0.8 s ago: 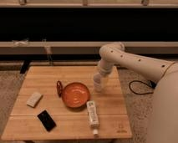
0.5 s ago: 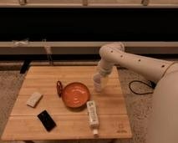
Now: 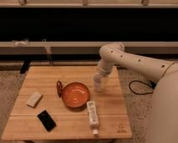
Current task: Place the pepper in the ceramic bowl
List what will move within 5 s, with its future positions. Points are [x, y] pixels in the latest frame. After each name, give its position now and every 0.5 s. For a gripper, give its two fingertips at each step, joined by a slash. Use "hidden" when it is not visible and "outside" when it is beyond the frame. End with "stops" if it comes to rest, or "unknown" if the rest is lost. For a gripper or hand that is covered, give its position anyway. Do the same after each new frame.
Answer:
robot's right gripper: [101, 87]/[95, 73] [101, 87]/[95, 73] [101, 87]/[95, 73] [101, 87]/[95, 73] [98, 87]/[90, 73] [83, 85]/[70, 74] [72, 85]/[57, 76] [66, 85]/[49, 80] [63, 85]/[46, 81] [63, 85]/[46, 83] [64, 87]/[49, 86]

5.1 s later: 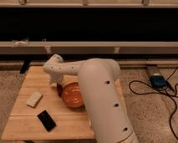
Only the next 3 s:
dark red pepper: [60, 89] [58, 91] [58, 89] [59, 84] [69, 84] [74, 88] [77, 90]
robot's right gripper: [64, 88]/[50, 87] [59, 89]/[55, 89] [57, 87]/[56, 87] [59, 82]/[58, 82] [72, 83]/[66, 82] [84, 88]/[69, 84] [85, 91]/[71, 86]

